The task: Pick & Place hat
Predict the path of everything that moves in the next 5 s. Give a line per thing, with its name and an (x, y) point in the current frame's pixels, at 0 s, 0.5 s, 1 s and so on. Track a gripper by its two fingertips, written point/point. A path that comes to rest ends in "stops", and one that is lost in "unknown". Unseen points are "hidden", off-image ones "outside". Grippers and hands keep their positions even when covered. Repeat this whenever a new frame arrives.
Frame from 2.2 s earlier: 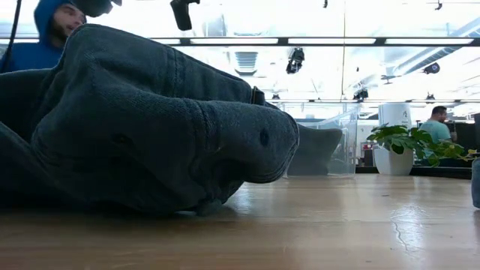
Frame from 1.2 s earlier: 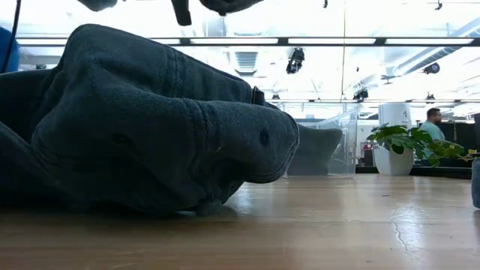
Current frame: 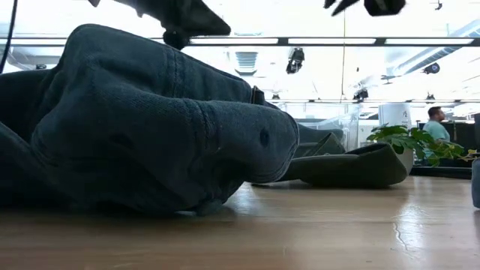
dark denim cap: (135, 126) (135, 126) (135, 126) (135, 126) (135, 126) (132, 125) (118, 120) stops
olive green cap: (334, 163) (334, 163) (332, 163) (329, 163) (327, 163) (325, 162) (317, 159) (309, 160) (305, 160) (309, 160) (336, 168)
robot's left gripper: (229, 31)/(229, 31) (253, 98)/(253, 98) (258, 139)/(258, 139) (275, 178)/(275, 178) (322, 108)/(322, 108) (261, 171)/(261, 171) (285, 159)/(285, 159) (294, 120)/(294, 120) (236, 155)/(236, 155) (239, 159)/(239, 159) (256, 154)/(256, 154)
robot's right gripper: (327, 11)/(331, 17) (324, 54)/(339, 66) (314, 120)/(335, 137) (317, 153)/(334, 167) (341, 127)/(360, 141) (344, 159)/(365, 173) (337, 156)/(355, 169) (360, 129)/(382, 143) (333, 127)/(355, 144) (327, 126)/(349, 144) (356, 126)/(384, 146)

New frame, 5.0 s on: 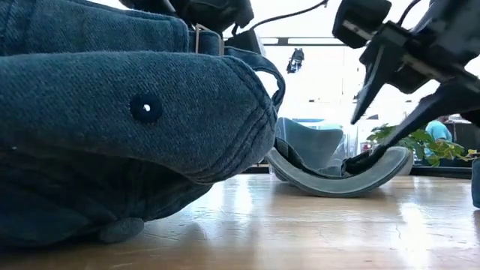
olive green cap: (336, 168) (338, 168) (343, 167) (331, 162) (324, 76) (326, 60) (316, 84) (310, 111) (308, 122) (312, 122) (315, 122)
robot's left gripper: (256, 154)/(256, 154) (256, 154)/(256, 154) (265, 155)/(265, 155) (269, 136)/(269, 136) (241, 6)/(241, 6) outside outside (204, 8)/(204, 8) (204, 12)/(204, 12) stops
robot's right gripper: (356, 126)/(384, 146) (396, 148)/(430, 165) (372, 174)/(401, 190) (375, 166)/(377, 167) (370, 38)/(370, 38) (360, 46)/(360, 46) (345, 70)/(345, 70) (334, 104)/(334, 104) (339, 106)/(340, 107) (346, 99)/(346, 99) (341, 85)/(352, 91)

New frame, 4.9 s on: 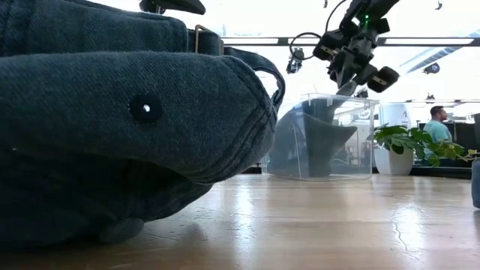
robot's left gripper: (204, 12)/(204, 12) (204, 12)/(204, 12) (204, 12)/(204, 12) (204, 13)/(204, 13) (204, 13)/(204, 13) (194, 27)/(194, 27) (142, 82)/(142, 82) (131, 96)/(131, 96) (135, 95)/(135, 95) (142, 92)/(142, 92) (145, 90)/(145, 90)
robot's right gripper: (339, 89)/(346, 93) (337, 78)/(348, 84) (303, 109)/(309, 111) (316, 145)/(316, 145) (316, 134)/(316, 134) (310, 68)/(310, 68) (321, 57)/(321, 57) (404, 49)/(404, 49) outside outside outside

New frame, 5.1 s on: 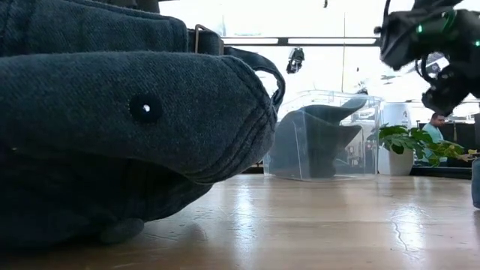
dark denim cap: (116, 119) (116, 119) (116, 119) (116, 119) (116, 119) (113, 117) (120, 135) stops
dark blue cap: (477, 183) hidden hidden (476, 165) (477, 157) (390, 97) (259, 54) (264, 54) (206, 41) (198, 32) (190, 22)
robot's left gripper: (148, 88)/(148, 88) (150, 87)/(150, 87) (153, 85)/(153, 85) (155, 86)/(155, 86) (155, 86)/(155, 86) (158, 85)/(158, 85) (180, 52)/(180, 52) outside (217, 13)/(217, 13) (224, 80)/(224, 80) outside
robot's right gripper: outside outside outside outside outside (434, 26)/(434, 27) outside outside outside outside outside

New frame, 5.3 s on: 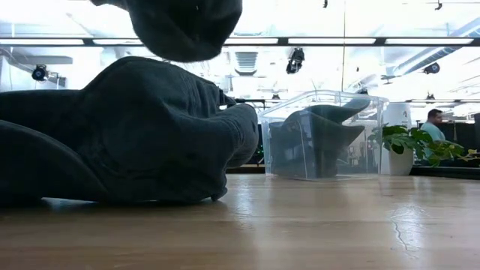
dark blue cap: (185, 16) hidden hidden hidden hidden hidden (179, 15) (162, 13) (147, 11) (149, 14) (143, 26)
robot's left gripper: (154, 21)/(154, 21) (130, 15)/(130, 15) outside outside outside outside outside (128, 34)/(128, 34) (155, 17)/(155, 17) (197, 14)/(197, 14) (206, 34)/(206, 34)

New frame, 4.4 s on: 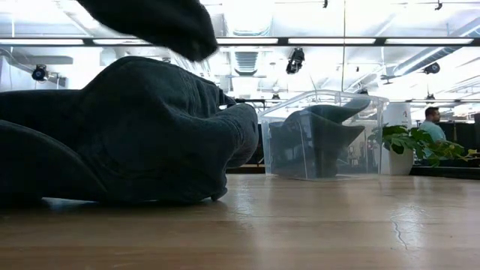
dark blue cap: (150, 11) (146, 26) (131, 26) (135, 26) (139, 26) (143, 26) (159, 31) (199, 63) (193, 107) (198, 125) (195, 130)
robot's left gripper: outside (208, 40)/(208, 40) (170, 39)/(170, 39) (125, 49)/(125, 49) (170, 30)/(170, 30) (157, 54)/(157, 54) (152, 19)/(152, 19) (126, 14)/(126, 14) (110, 70)/(110, 70) (119, 88)/(119, 88) (126, 88)/(126, 88)
robot's right gripper: outside outside outside outside outside outside outside (222, 33)/(222, 32) (214, 75)/(214, 75) (221, 84)/(221, 84) (204, 88)/(206, 83)

